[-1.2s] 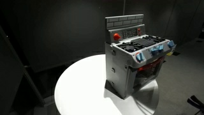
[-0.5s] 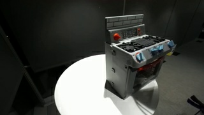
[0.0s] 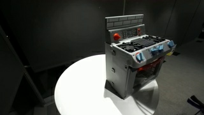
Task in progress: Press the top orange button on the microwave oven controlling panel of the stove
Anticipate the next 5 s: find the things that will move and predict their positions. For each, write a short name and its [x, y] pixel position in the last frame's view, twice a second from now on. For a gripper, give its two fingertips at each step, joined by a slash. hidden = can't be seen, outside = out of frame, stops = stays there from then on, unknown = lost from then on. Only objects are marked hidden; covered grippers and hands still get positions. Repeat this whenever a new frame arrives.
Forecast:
black two-finger robot gripper: outside outside [184, 28]/[195, 26] [168, 23]/[180, 22] [155, 24]/[168, 23] [147, 26]/[160, 25] [141, 28]/[153, 27] [140, 30]/[152, 29] [140, 30]/[152, 29] [141, 31]/[154, 29] [144, 30]/[156, 29]

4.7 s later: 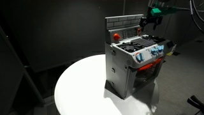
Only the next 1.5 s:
black two-finger robot gripper: [142, 31]/[154, 30] [147, 30]/[159, 28] [167, 29]/[178, 28] [185, 32]/[195, 30]

